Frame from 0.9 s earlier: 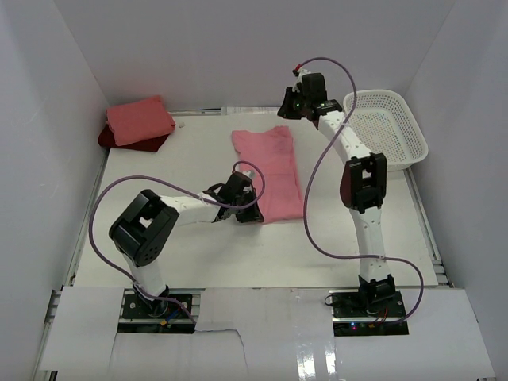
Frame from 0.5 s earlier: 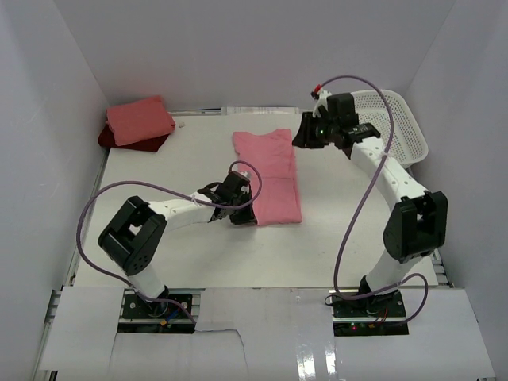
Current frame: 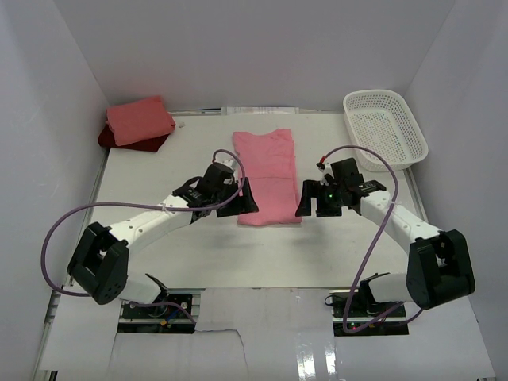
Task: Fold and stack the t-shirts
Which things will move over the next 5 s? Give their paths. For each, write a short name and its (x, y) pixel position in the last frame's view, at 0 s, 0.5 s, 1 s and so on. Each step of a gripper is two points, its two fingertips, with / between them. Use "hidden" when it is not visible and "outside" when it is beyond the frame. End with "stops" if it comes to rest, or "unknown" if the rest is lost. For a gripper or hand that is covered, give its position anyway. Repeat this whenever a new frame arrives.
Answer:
pink t-shirt: (267, 177) (267, 177) (267, 177) (267, 177) (269, 182) (265, 215) (258, 216) (253, 208) (252, 200) (251, 192) (249, 184)
robot's left gripper: (238, 212)/(257, 209) (226, 227)/(244, 222) (231, 223)/(248, 218) (239, 220)/(248, 217) (247, 220)/(247, 220) (244, 262)/(244, 262) (238, 270)/(238, 270) (226, 224)/(226, 224) (225, 186)/(225, 186) (225, 173)/(225, 173) (215, 168)/(233, 157)
robot's right gripper: (297, 214)/(316, 215) (292, 217)/(307, 219) (291, 214)/(299, 216) (292, 217)/(300, 218) (295, 221)/(295, 221) (302, 259)/(302, 259) (299, 261)/(299, 261) (286, 219)/(286, 219) (280, 187)/(280, 187) (280, 172)/(280, 172) (271, 147)/(284, 148)

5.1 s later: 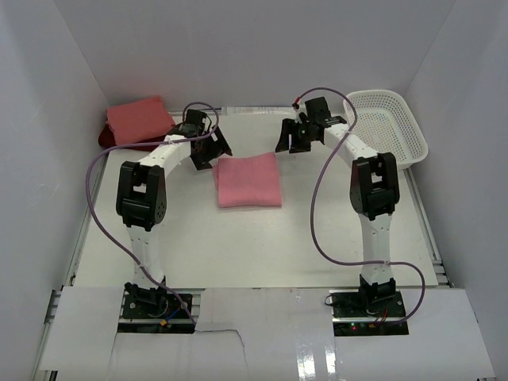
pink t-shirt: (248, 182) (248, 182) (248, 182) (248, 178) (207, 132) (175, 109) (164, 111) (153, 110) (146, 107) (143, 109) (144, 115)
robot's left gripper: (213, 166)/(231, 154) (214, 177)/(234, 167) (214, 184)/(233, 175) (228, 170)/(228, 170) (183, 123)/(183, 123) (172, 91)/(172, 91) (149, 95)/(149, 95) (129, 97)/(129, 97) (119, 93)/(119, 93) (114, 98)/(114, 98) (105, 116)/(119, 101)
robot's right gripper: (275, 150)/(288, 151) (273, 158)/(285, 159) (275, 167)/(287, 168) (276, 162)/(288, 163) (277, 168)/(289, 169) (277, 168)/(289, 169) (275, 165)/(287, 165) (269, 170)/(281, 171) (267, 170)/(278, 171) stops

